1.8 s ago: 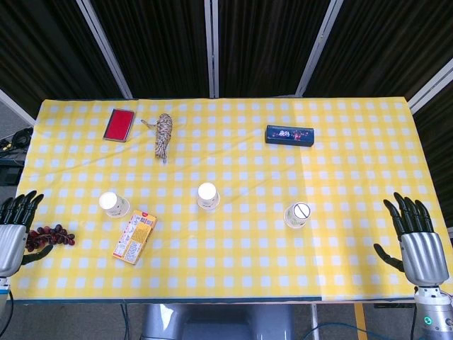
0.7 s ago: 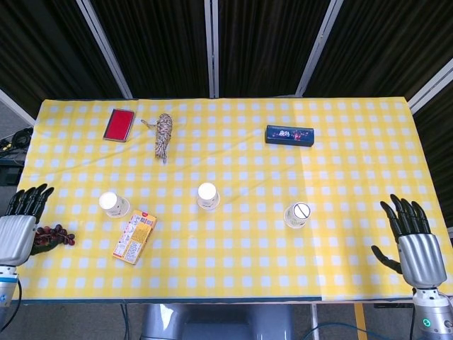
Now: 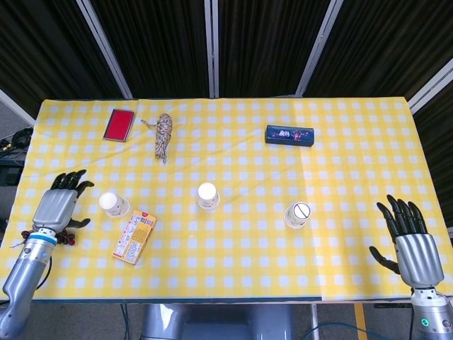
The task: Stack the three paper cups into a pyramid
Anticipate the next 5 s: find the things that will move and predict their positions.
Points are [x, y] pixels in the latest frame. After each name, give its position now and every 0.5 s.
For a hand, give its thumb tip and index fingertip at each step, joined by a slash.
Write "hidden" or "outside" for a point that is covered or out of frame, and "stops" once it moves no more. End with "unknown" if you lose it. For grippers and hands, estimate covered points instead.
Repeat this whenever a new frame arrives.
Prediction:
white paper cup: [114, 205] [114, 205] [113, 207] [122, 201] [147, 193] [178, 191] [190, 196] stops
left robot hand: [90, 220]/[94, 185] [103, 213]/[108, 186] [104, 214]/[108, 193] [113, 208]/[117, 188] [138, 199]/[143, 179] [169, 196]/[175, 177] [183, 202]/[191, 180] [172, 203]/[181, 161] [107, 216]/[105, 169] [65, 235]/[53, 187] [64, 236]/[52, 188]
right robot hand: [370, 247]/[377, 203] [371, 246]/[379, 203] [373, 246]/[380, 202] [373, 246]/[381, 202] [374, 246]/[382, 202] [377, 244]/[386, 200] [377, 244]/[387, 200] [374, 246]/[383, 202] [361, 249]/[365, 205] [336, 249]/[334, 207] [325, 240]/[320, 200]

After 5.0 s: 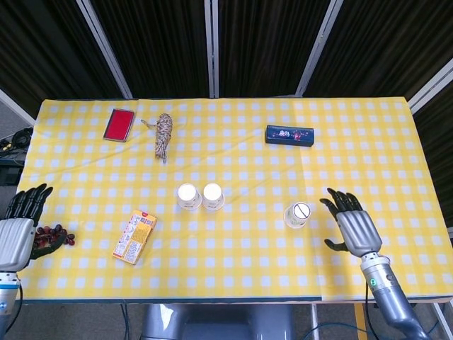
white paper cup with black line: [297, 215] [297, 215] [297, 215] [297, 215] [289, 213] [270, 209] [231, 203] [213, 198] [203, 195] stops
left robot hand: [64, 236]/[52, 188] [65, 235]/[53, 187] [65, 234]/[53, 186] [65, 233]/[53, 186] [64, 233]/[52, 185] [63, 233]/[51, 184] [61, 231]/[48, 183] [60, 227]/[47, 182] stops
right robot hand: [325, 240]/[320, 200] [320, 234]/[317, 197] [314, 227]/[311, 196] [309, 223]/[305, 198] [299, 220]/[294, 197] [280, 215]/[274, 195] [243, 209]/[234, 188] [223, 203]/[215, 183] [213, 200]/[204, 180] [211, 198]/[202, 179] [212, 200]/[202, 176]

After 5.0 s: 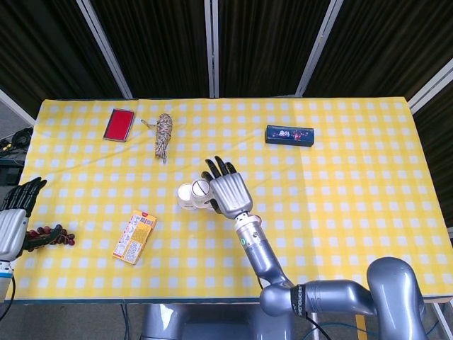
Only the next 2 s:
left robot hand: [59, 225]/[47, 181] [60, 229]/[48, 183] [62, 234]/[49, 187] [60, 240]/[47, 193] [56, 244]/[41, 195]
right robot hand: [212, 200]/[202, 176] [247, 201]/[238, 168] [294, 211]/[289, 172] [339, 231]/[340, 190] [348, 239]/[350, 198]

